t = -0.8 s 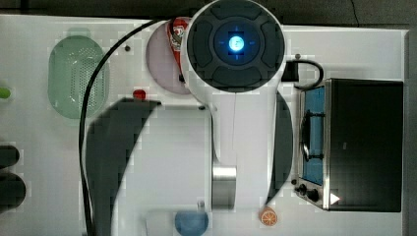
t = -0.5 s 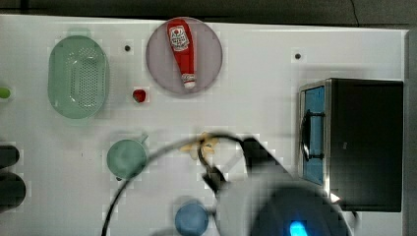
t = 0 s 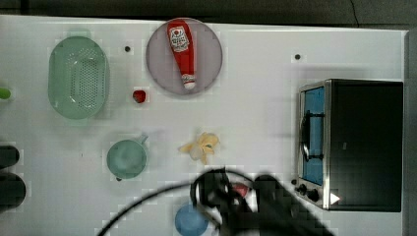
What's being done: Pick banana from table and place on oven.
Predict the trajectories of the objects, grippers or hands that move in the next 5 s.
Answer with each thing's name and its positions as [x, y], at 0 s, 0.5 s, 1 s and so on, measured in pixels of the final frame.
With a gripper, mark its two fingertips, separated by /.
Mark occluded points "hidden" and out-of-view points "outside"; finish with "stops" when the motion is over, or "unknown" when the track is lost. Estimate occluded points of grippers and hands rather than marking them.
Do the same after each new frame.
yellow peeled banana: [201, 147] [201, 147] [201, 147] [201, 147] [201, 147] hidden hidden hidden hidden [287, 121] [323, 132]
gripper: [261, 224]/[221, 183] [237, 166]/[210, 138] [223, 159]/[200, 137] [219, 150]/[199, 131] [210, 159]/[192, 139] [202, 153]/[192, 142] [201, 148]/[194, 140] [204, 132]/[196, 122] [211, 138]/[201, 126] [257, 125]/[246, 109] [350, 134]/[340, 122]

